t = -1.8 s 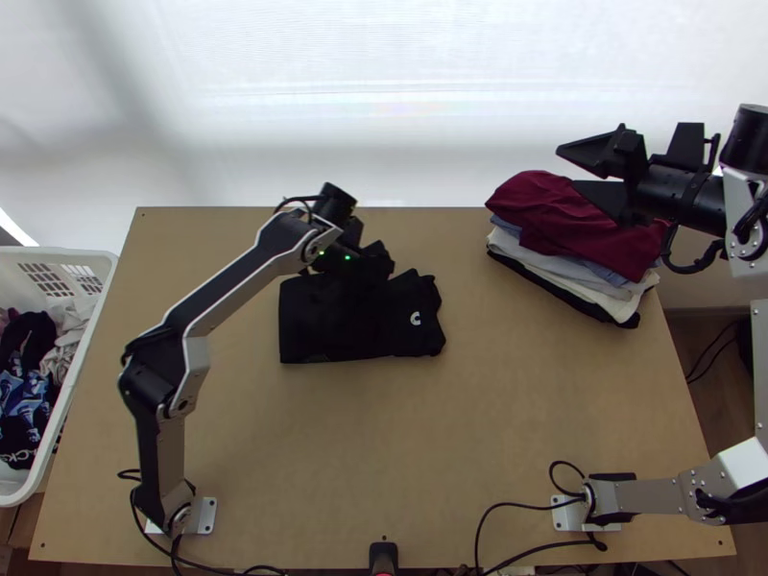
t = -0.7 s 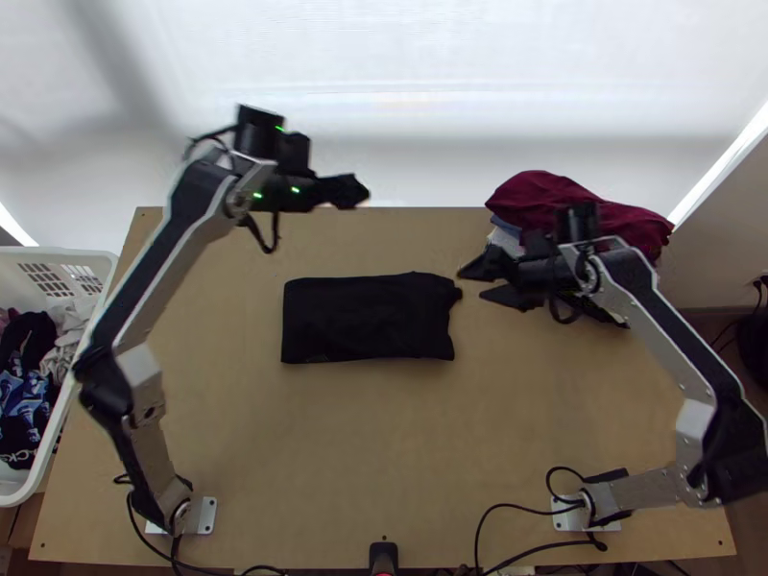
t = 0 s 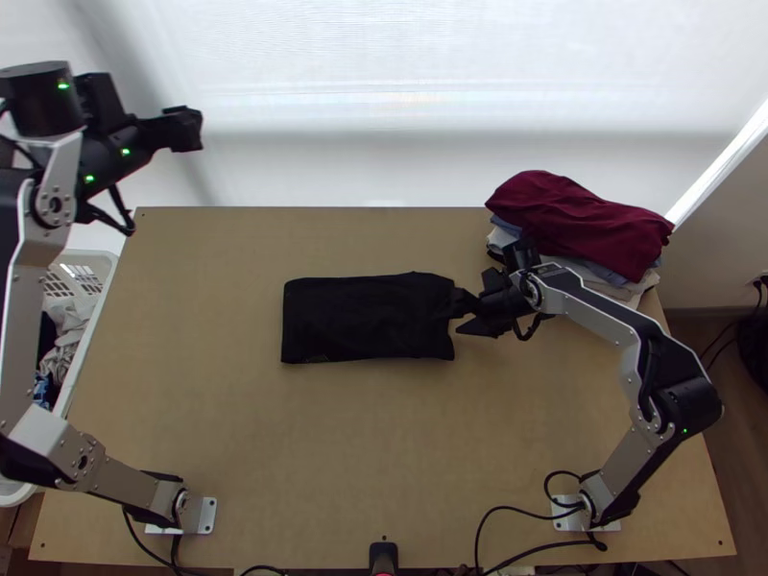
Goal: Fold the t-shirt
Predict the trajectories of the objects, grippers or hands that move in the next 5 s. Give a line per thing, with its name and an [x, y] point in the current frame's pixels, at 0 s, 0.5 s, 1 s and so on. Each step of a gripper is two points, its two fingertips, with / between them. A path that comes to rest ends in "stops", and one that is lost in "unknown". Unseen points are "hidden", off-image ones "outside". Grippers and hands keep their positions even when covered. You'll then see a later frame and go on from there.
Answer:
black t-shirt: [368, 317] [363, 317] [356, 317] [374, 288] [450, 204] [510, 142] [531, 144] [552, 146] [560, 170] [571, 185] [576, 196]
robot's left gripper: [181, 115]/[181, 115] [145, 113]/[145, 113] [124, 113]/[124, 113] [124, 114]/[124, 114] [118, 114]/[118, 114] [115, 114]/[115, 114] [114, 112]/[114, 112] [126, 112]/[126, 112] stops
robot's right gripper: [444, 322]/[444, 322] [420, 318]/[420, 318] [385, 313]/[385, 313] [394, 284]/[394, 284] [450, 171]/[450, 171] [535, 82]/[535, 82] [556, 88]/[556, 88] [577, 106]/[577, 106] [591, 136]/[591, 136] [611, 160]/[611, 160] [669, 193]/[669, 193]

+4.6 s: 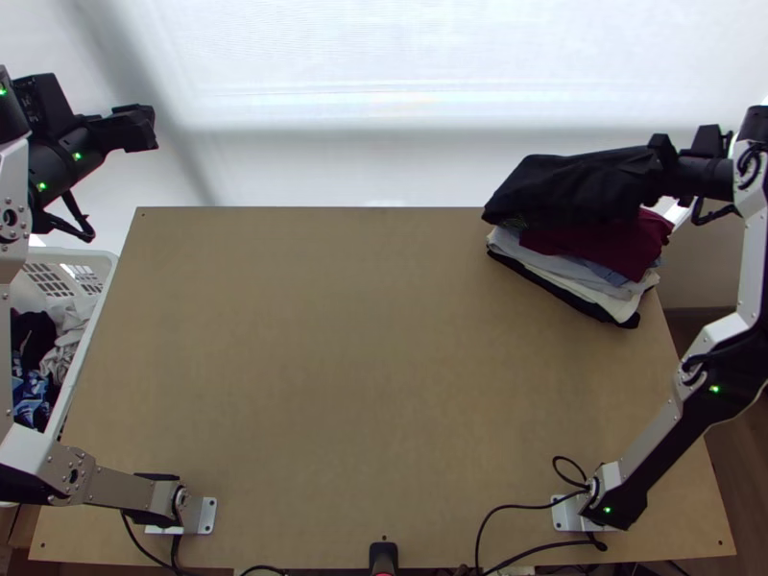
black t-shirt: [574, 187] [576, 198] [579, 209] [581, 218] stops
robot's left gripper: [130, 109]/[130, 109] [131, 109]/[131, 109] [128, 104]/[128, 104] [120, 96]/[120, 96] [117, 96]/[117, 96] [111, 94]/[111, 94] [80, 79]/[80, 79] outside outside [68, 273]/[68, 273] [121, 331]/[121, 331]
robot's right gripper: [620, 164]/[620, 164] [695, 201]/[695, 201] [737, 154]/[737, 154] [668, 181]/[668, 181] [659, 202]/[659, 202] [628, 113]/[628, 113] [593, 166]/[593, 166] [748, 38]/[748, 38] outside [698, 301]/[698, 301] [604, 336]/[604, 336]

